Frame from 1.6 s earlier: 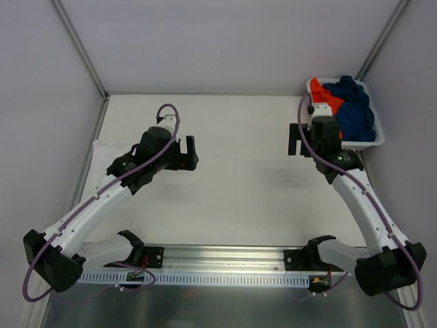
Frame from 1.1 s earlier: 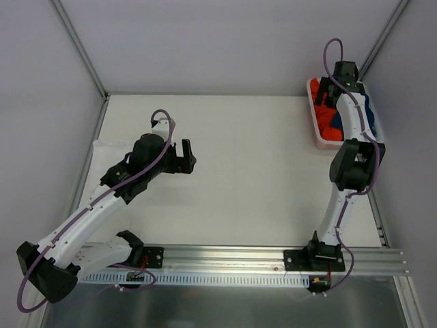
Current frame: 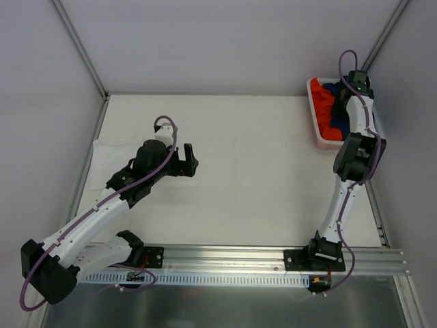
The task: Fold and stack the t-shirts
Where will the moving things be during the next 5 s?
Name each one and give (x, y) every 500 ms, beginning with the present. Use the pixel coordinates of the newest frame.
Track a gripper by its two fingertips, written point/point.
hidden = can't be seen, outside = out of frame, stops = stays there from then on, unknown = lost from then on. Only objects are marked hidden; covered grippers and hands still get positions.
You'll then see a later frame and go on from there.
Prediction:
navy blue t-shirt with cartoon print: (353, 111) (341, 109) (328, 107) (324, 104) (332, 97) (339, 110) (343, 117) (343, 117) (343, 117) (343, 115) (338, 98)
orange t-shirt: (328, 111) (320, 118) (312, 125) (312, 126) (317, 115) (321, 116) (324, 116) stops
robot's left gripper: (174, 158)/(197, 162) (175, 159)/(198, 162) (178, 160)/(201, 162) (178, 163)/(201, 166) (180, 167)/(203, 170) (183, 168)/(205, 170) (181, 169)/(203, 171) (180, 174)/(202, 176) (181, 174)/(203, 177) (184, 170)/(205, 173) (184, 175)/(206, 178)
robot's right gripper: (338, 118)/(354, 122) (341, 112)/(341, 112) (325, 72)/(325, 72) (336, 74)/(336, 74) (381, 54)/(382, 54) (390, 69)/(390, 69) (338, 91)/(363, 94) (350, 86)/(377, 89) (355, 100)/(379, 105) (366, 106)/(366, 106) (374, 43)/(374, 43)

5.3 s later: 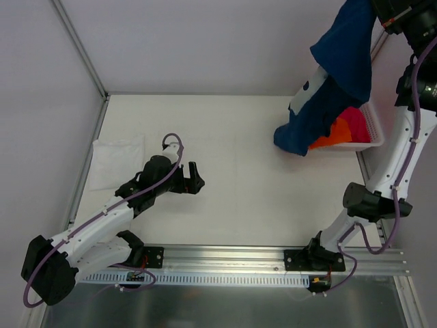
navy blue t-shirt with cartoon print: (331, 82) (290, 91) (247, 102) (244, 148) (243, 181) (244, 182) (244, 182) (244, 182) (241, 192) (240, 195) (240, 195)
robot's left gripper: (183, 178)/(204, 182) (185, 177)/(205, 180) (188, 173)/(209, 176) (185, 169)/(206, 171) (186, 166)/(208, 168) (214, 162)/(230, 168) (226, 167)/(240, 169) (228, 178)/(234, 178) (221, 199)/(224, 199) (220, 194)/(224, 194) (218, 192)/(224, 193)
robot's right gripper: outside (316, 9)/(316, 9) (254, 27)/(254, 27) (265, 82)/(265, 82) (265, 130)/(265, 130) (294, 150)/(317, 153) (268, 157)/(291, 158) (254, 156)/(277, 156) (251, 146)/(273, 145) (258, 159)/(260, 158) (270, 150)/(270, 150)

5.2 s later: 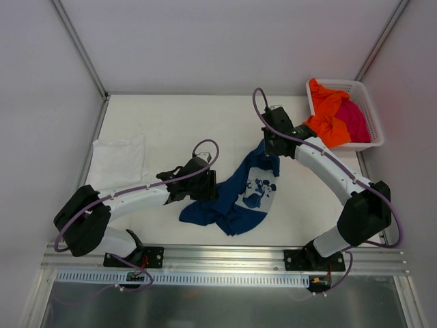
navy blue t-shirt with cartoon print: (240, 195) (240, 195) (240, 195) (240, 195) (238, 190) (235, 175) (245, 154) (275, 151) (258, 149) (242, 147) (230, 146)
robot's left gripper: (208, 195)/(218, 196) (201, 196)/(215, 197) (204, 200)/(214, 200) (210, 201)/(213, 201) (214, 182)/(215, 182) (185, 137)/(186, 137) (138, 105)/(139, 105) (108, 118)/(109, 118) (117, 91)/(117, 91) (147, 80)/(147, 80) (145, 102)/(165, 94)
robot's right gripper: (272, 151)/(272, 151) (273, 154)/(273, 154) (274, 158)/(274, 158) (274, 158)/(274, 158) (275, 159)/(275, 159) (300, 134)/(300, 134) (373, 96)/(373, 96) outside outside (318, 55)/(318, 55) (272, 70)/(293, 73)

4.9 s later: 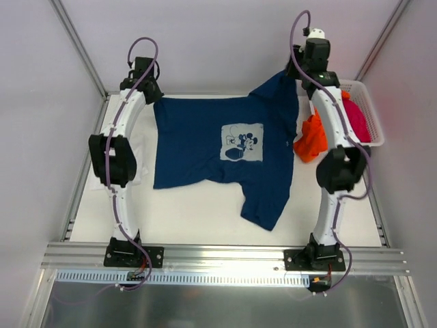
navy blue t-shirt with cartoon print: (231, 145) (229, 148) (229, 148) (229, 148) (229, 150) (225, 164) (223, 169) stops
robot's left gripper: (154, 99)/(158, 98) (139, 88)/(161, 79) (180, 135)/(180, 135) (184, 164)/(185, 164) (189, 182)/(190, 182) (183, 199)/(183, 199) (162, 183)/(186, 176) (153, 153)/(175, 146) (154, 137)/(174, 131) (149, 131)/(166, 125) (150, 127)/(166, 121)
robot's right gripper: (286, 68)/(295, 69) (272, 79)/(294, 82) (272, 117)/(272, 117) (256, 167)/(256, 167) (251, 198)/(251, 198) (251, 223)/(251, 223) (243, 213)/(255, 211) (244, 194)/(269, 190) (257, 196)/(281, 194) (259, 198)/(279, 197) (266, 199)/(276, 199)

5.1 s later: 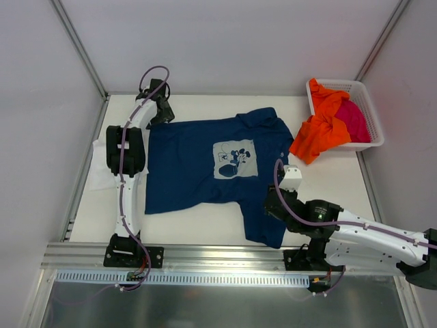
robot's left gripper: (152, 128)/(167, 122) (157, 125)/(161, 124) (154, 130)/(164, 126) (155, 130)/(161, 127) (157, 129)/(157, 129) (154, 104)/(155, 104) (143, 110)/(148, 108) (165, 120)/(181, 114) (171, 151)/(188, 146) (184, 156)/(201, 153) (190, 162)/(191, 162)
robot's right gripper: (267, 199)/(276, 199) (271, 200)/(274, 200) (272, 202)/(275, 202) (272, 203)/(275, 203) (275, 203)/(276, 203) (273, 205)/(275, 205) (270, 201)/(275, 201) (266, 146)/(284, 149) (258, 123)/(268, 125) (260, 128)/(268, 130) (269, 153)/(271, 154)

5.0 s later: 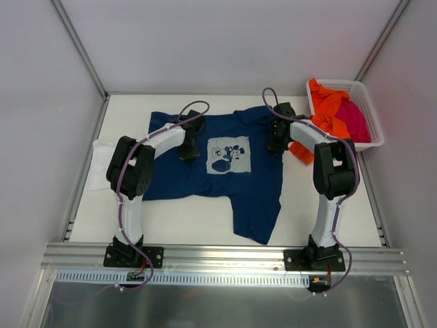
navy blue t-shirt with cartoon print: (218, 163) (218, 167) (217, 178) (218, 186) (218, 191) (218, 192) (218, 192) (218, 192) (218, 192) (219, 190) (222, 180)
robot's left gripper: (190, 162)/(191, 161) (189, 168)/(189, 168) (189, 177)/(190, 177) (194, 186)/(194, 186) (176, 194)/(196, 192) (186, 161)/(210, 160) (173, 166)/(197, 164) (173, 168)/(196, 165) (169, 169)/(193, 165) (168, 172)/(192, 168) (169, 179)/(192, 176)
robot's right gripper: (269, 153)/(271, 153) (264, 176)/(264, 176) (260, 189)/(260, 189) (260, 203)/(260, 203) (264, 186)/(280, 187) (268, 153)/(286, 155) (263, 134)/(274, 136) (262, 142)/(271, 143) (265, 147)/(267, 147) (264, 135)/(264, 135) (261, 114)/(261, 114)

